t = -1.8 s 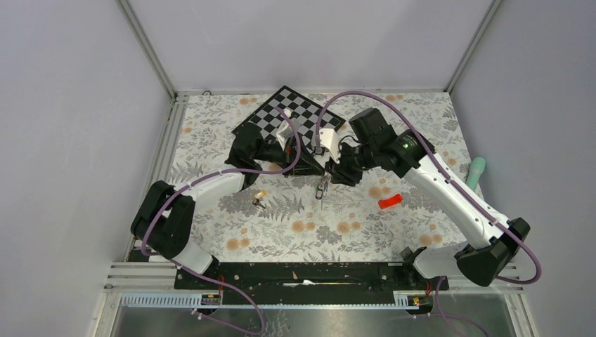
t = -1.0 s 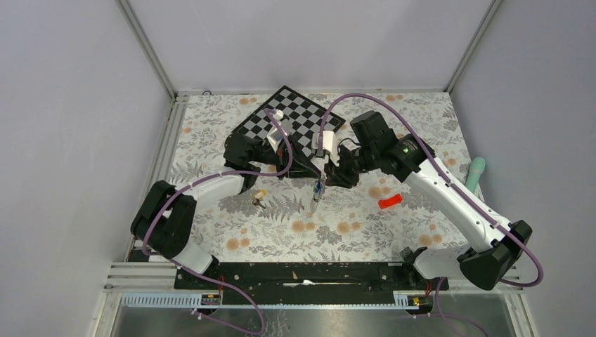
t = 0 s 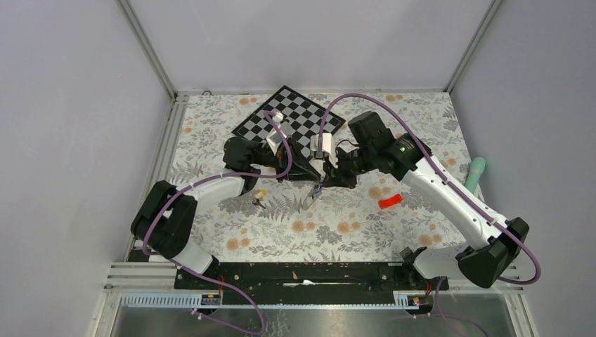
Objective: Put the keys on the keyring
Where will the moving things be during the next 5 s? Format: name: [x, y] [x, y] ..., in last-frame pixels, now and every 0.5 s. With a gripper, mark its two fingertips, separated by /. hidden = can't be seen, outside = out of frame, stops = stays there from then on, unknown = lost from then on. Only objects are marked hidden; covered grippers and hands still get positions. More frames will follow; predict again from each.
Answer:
large flat metal keyring: [312, 196] [317, 200] [318, 200] stops
robot's right gripper: [323, 184]/[323, 184] [324, 187]/[324, 180] [324, 186]/[324, 178] [323, 183]/[323, 183] [328, 182]/[328, 182] [329, 184]/[329, 184] [329, 183]/[329, 183] [329, 183]/[329, 183] [329, 183]/[329, 183] [329, 183]/[329, 183] [330, 185]/[332, 174]

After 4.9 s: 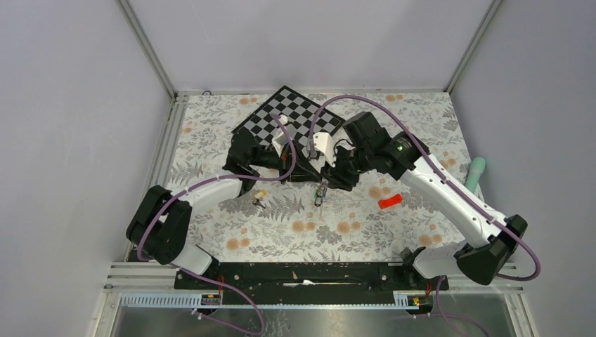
large flat metal keyring: [321, 198] [320, 200] [319, 202] [317, 203] [315, 206] [314, 210] [315, 210] [320, 210] [318, 212] [317, 207] [317, 197]
key with blue tag: [323, 192] [323, 194] [322, 196] [319, 198] [317, 200] [317, 203] hidden [320, 203] [318, 203] [320, 200] [324, 195]
key with green tag: [319, 194] [317, 194] [316, 194] [312, 195] [310, 197] [308, 201] [300, 200] [316, 202] hidden [312, 198] hidden
key with black tag: [318, 200] [318, 199] [316, 198] [311, 199] [309, 203] [307, 207] [300, 207] [317, 207] hidden [310, 202] hidden
robot's left gripper: [322, 179]/[322, 179] [320, 180]/[320, 180] [320, 181]/[320, 181] [319, 184]/[319, 184] [318, 186]/[318, 186] [318, 190]/[318, 190] [318, 192]/[318, 192] [319, 192]/[319, 192] [319, 191]/[319, 191] [320, 187]/[320, 187] [323, 178]/[323, 179]
robot's right gripper: [329, 186]/[331, 175] [328, 187]/[329, 178] [325, 188]/[325, 188] [322, 190]/[322, 190] [321, 191]/[321, 191] [318, 193]/[318, 193] [317, 194]/[317, 193] [324, 190]/[324, 186] [325, 193]/[325, 183] [322, 192]/[322, 189] [325, 183]/[325, 183]

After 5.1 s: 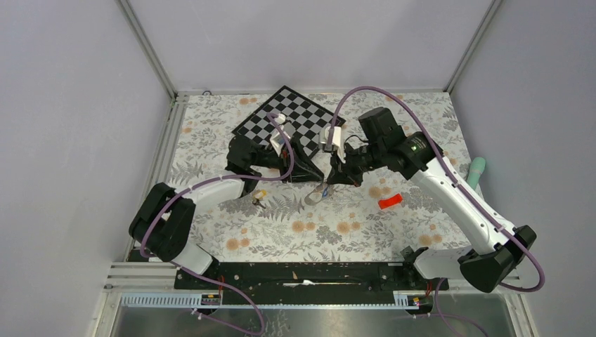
large flat metal keyring: [317, 195] [324, 201] [329, 198] [328, 200] [323, 203] [317, 205] [319, 201] [320, 199] [322, 199] [327, 205] [337, 216]
key with blue tag: [325, 194] [326, 194] [328, 194] [328, 195] [326, 198] [328, 197] [329, 191] [334, 190] [338, 190] [341, 194] hidden
key with green tag: hidden hidden [324, 192] [323, 193] [322, 197] hidden hidden hidden hidden hidden [327, 209]
key with black tag: hidden hidden [324, 196] [321, 199] [321, 203] [318, 209] hidden hidden hidden hidden [322, 209]
robot's left gripper: [324, 175]/[323, 178] [327, 175]/[326, 179] [329, 180]/[328, 181] [327, 181]/[327, 181] [324, 185]/[324, 185] [325, 181]/[325, 181] [327, 179]/[327, 179] [325, 176]/[325, 176] [324, 183]/[324, 183] [326, 185]/[326, 185] [334, 193]/[334, 195]
robot's right gripper: [327, 182]/[327, 182] [329, 184]/[329, 184] [329, 184]/[329, 184] [330, 186]/[330, 181] [331, 192]/[331, 185] [331, 204]/[331, 189] [327, 195]/[328, 185] [330, 188]/[330, 188] [336, 187]/[336, 187] [338, 192]/[338, 192] [358, 204]/[358, 204]

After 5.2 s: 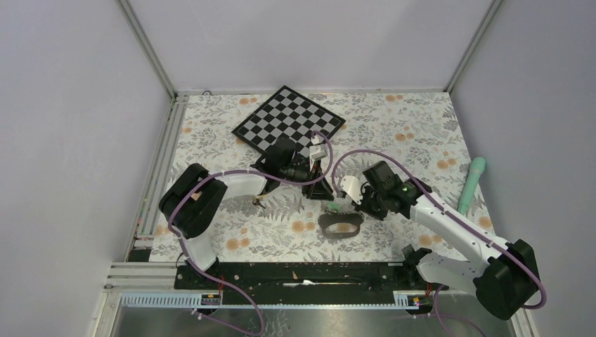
large flat metal keyring: [340, 224] [349, 228] [350, 228] [350, 227] [350, 227] [350, 227] [350, 227] [350, 227] [350, 223] [339, 205] [341, 205]
key with green tag: [334, 207] [346, 209] [345, 206] [341, 202] [343, 207] [343, 207] [343, 207] [343, 208] [343, 203] hidden hidden
robot's left gripper: [334, 192]/[334, 198] [328, 185]/[331, 197] [301, 161]/[311, 175] [281, 161]/[292, 182] [274, 164]/[287, 184] [274, 165]/[287, 184] [274, 165]/[287, 184] [274, 165]/[287, 184] [274, 165]/[287, 184] [288, 163]/[294, 183] [318, 181]/[318, 200]
robot's right gripper: [369, 211]/[369, 211] [381, 217]/[381, 217] [384, 223]/[385, 217] [360, 215]/[365, 199] [352, 212]/[354, 208] [356, 213]/[358, 208] [354, 218]/[356, 215] [355, 216]/[355, 216] [356, 210]/[356, 210] [348, 195]/[348, 195] [343, 189]/[343, 189]

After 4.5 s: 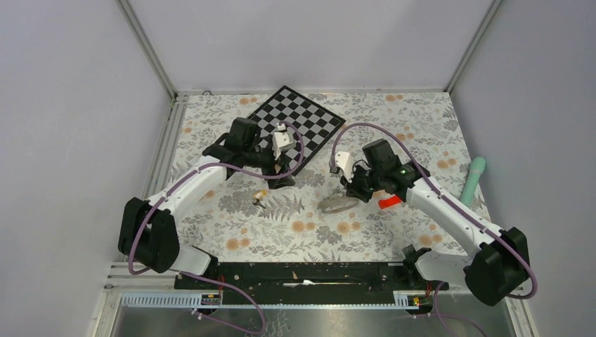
robot's left gripper: [290, 163]/[295, 183] [318, 182]/[318, 201] [312, 187]/[313, 208] [279, 172]/[287, 191] [261, 162]/[272, 180] stops
robot's right gripper: [347, 194]/[347, 194] [343, 190]/[343, 190] [349, 199]/[350, 198] [340, 206]/[342, 199] [322, 206]/[323, 198] [325, 207]/[325, 202] [322, 213]/[321, 207] [323, 214]/[323, 212] [325, 213]/[325, 213] [325, 216]/[325, 216] [329, 223]/[329, 220]

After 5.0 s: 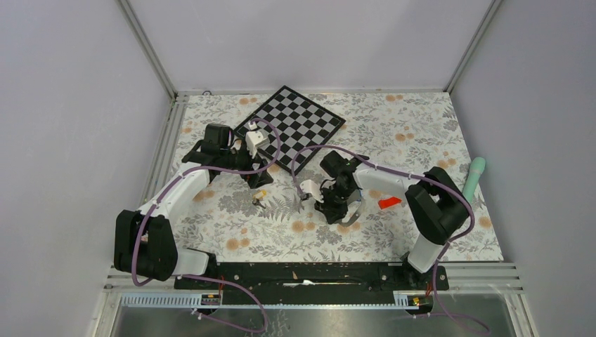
large flat metal keyring: [346, 208] [346, 208] [346, 209] [346, 209] [346, 209] [347, 211] [347, 213] [353, 217] [358, 218] [364, 221] [370, 223]
key with black tag: hidden hidden hidden hidden hidden hidden [332, 215] [340, 223] [347, 229] [350, 231] [360, 231]
robot's right gripper: [329, 223]/[329, 220] [331, 218]/[330, 214] [333, 220]/[333, 216] [332, 216]/[332, 212] [332, 215]/[332, 211] [332, 211]/[332, 211] [334, 214]/[334, 214] [347, 224]/[347, 224] [348, 220]/[348, 220] [355, 225]/[355, 225] [365, 228]/[365, 228]

